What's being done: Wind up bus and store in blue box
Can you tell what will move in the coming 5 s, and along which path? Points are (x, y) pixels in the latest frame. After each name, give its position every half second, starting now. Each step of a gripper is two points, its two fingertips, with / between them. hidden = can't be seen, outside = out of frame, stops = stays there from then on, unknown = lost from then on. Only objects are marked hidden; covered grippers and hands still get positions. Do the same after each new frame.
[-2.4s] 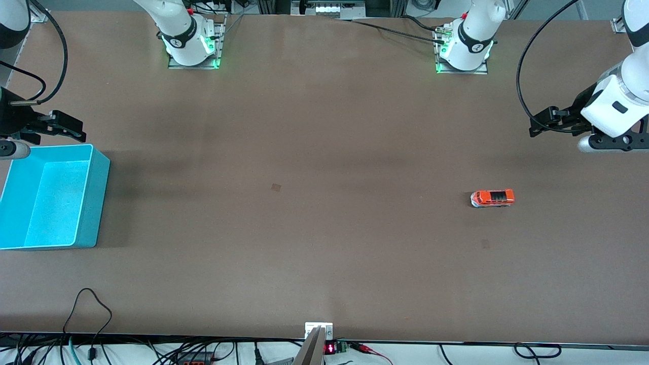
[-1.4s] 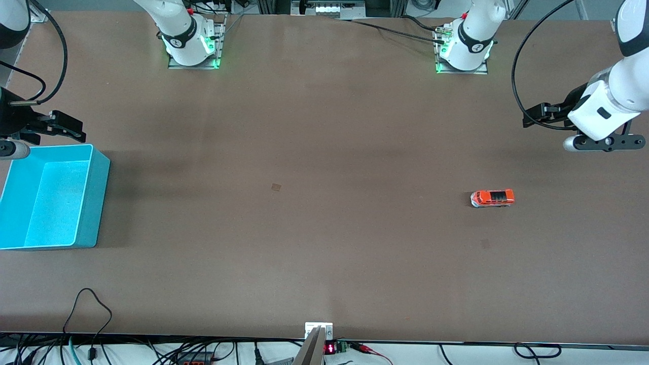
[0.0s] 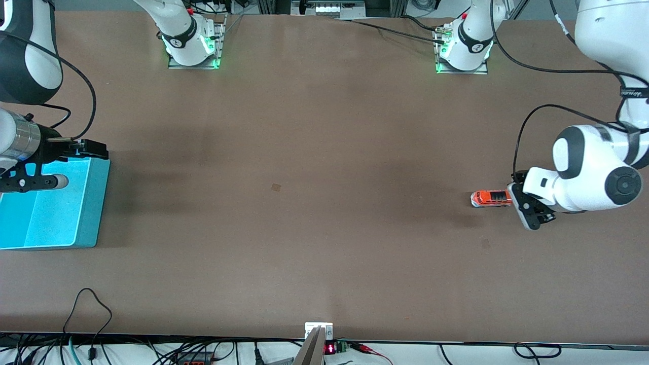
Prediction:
orange toy bus: (493, 198) (493, 198) (493, 198) (493, 198) (496, 198) (519, 199) (533, 200) (535, 200) (529, 200) (499, 199) (432, 198)
robot's left gripper: (512, 184)/(526, 211) (496, 186)/(505, 212) (493, 188)/(497, 210) (492, 192)/(495, 206) (492, 192)/(495, 206) (520, 192)/(522, 205) (536, 192)/(538, 206) (537, 193)/(539, 206) (536, 191)/(539, 207) (540, 188)/(544, 214) (544, 182)/(551, 209)

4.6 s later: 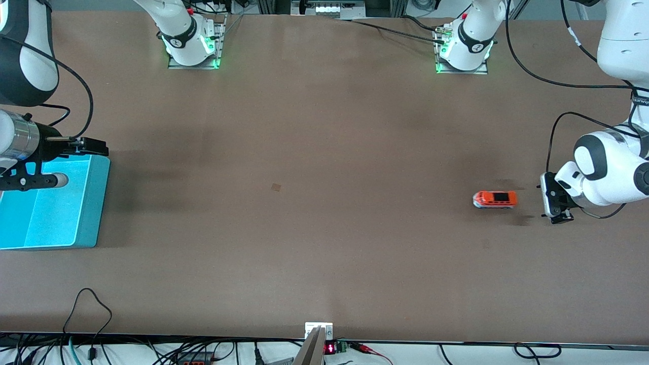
orange toy bus: (495, 199) (425, 198) (332, 197) (237, 196) (173, 196) (141, 195) stops
robot's left gripper: (540, 188)/(545, 214) (545, 181)/(552, 208) (557, 173)/(566, 202) (558, 164)/(574, 192) (559, 150)/(583, 175) (552, 144)/(584, 162) (542, 140)/(580, 151) (535, 157)/(576, 162) (539, 152)/(577, 155) (539, 143)/(578, 146) (538, 142)/(577, 145)
robot's right gripper: (69, 153)/(105, 151) (69, 153)/(105, 151) (69, 153)/(105, 151) (68, 153)/(105, 151) (69, 152)/(105, 150) (70, 151)/(106, 148) (74, 152)/(108, 143) (100, 178)/(122, 155) (118, 194)/(130, 166) (119, 202)/(126, 176) (129, 205)/(134, 179)

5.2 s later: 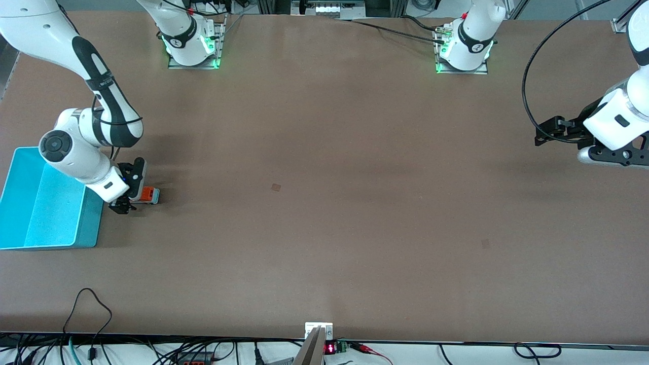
orange toy bus: (138, 195) (138, 195) (139, 198) (121, 198) (80, 193) (52, 188) (67, 185) stops
robot's left gripper: (538, 142)/(577, 145) (534, 141)/(573, 145) (520, 136)/(559, 139) (525, 132)/(566, 134) (527, 132)/(568, 134) (527, 132)/(568, 134) (527, 132)/(568, 134) stops
robot's right gripper: (134, 207)/(139, 181) (144, 203)/(146, 189) (142, 204)/(146, 190) (132, 212)/(145, 200) (74, 203)/(92, 199) (42, 198)/(60, 197) (61, 192)/(76, 191) (62, 190)/(77, 189) (53, 190)/(79, 187) (19, 206)/(52, 201) (25, 185)/(60, 181)

